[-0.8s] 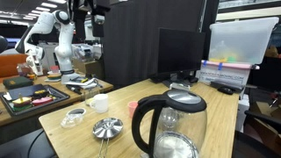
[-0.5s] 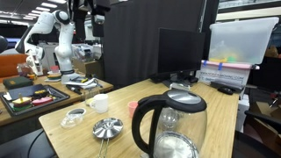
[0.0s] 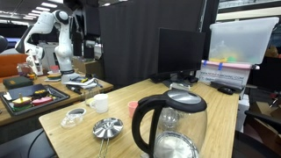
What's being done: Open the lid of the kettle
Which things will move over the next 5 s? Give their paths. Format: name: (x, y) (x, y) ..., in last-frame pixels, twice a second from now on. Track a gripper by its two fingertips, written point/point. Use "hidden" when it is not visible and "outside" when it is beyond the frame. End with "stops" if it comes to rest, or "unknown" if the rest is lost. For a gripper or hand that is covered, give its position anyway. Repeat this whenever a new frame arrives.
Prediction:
black robot gripper: (78, 56)/(89, 58) (86, 64)/(94, 68) (91, 73)/(95, 77) (99, 82)/(100, 86) (105, 87)/(105, 92) (113, 91)/(112, 96) (125, 98)/(125, 102) (130, 99)/(130, 102) (133, 100)/(133, 102) (135, 101)/(135, 102) (137, 101)/(137, 102)

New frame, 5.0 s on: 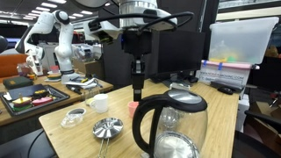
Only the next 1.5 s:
black and silver kettle lid: (185, 99) (186, 97) (181, 88) (177, 79)
black robot gripper: (137, 101)/(137, 102) (138, 101)/(138, 103) (134, 101)/(134, 103) (130, 101)/(130, 102)

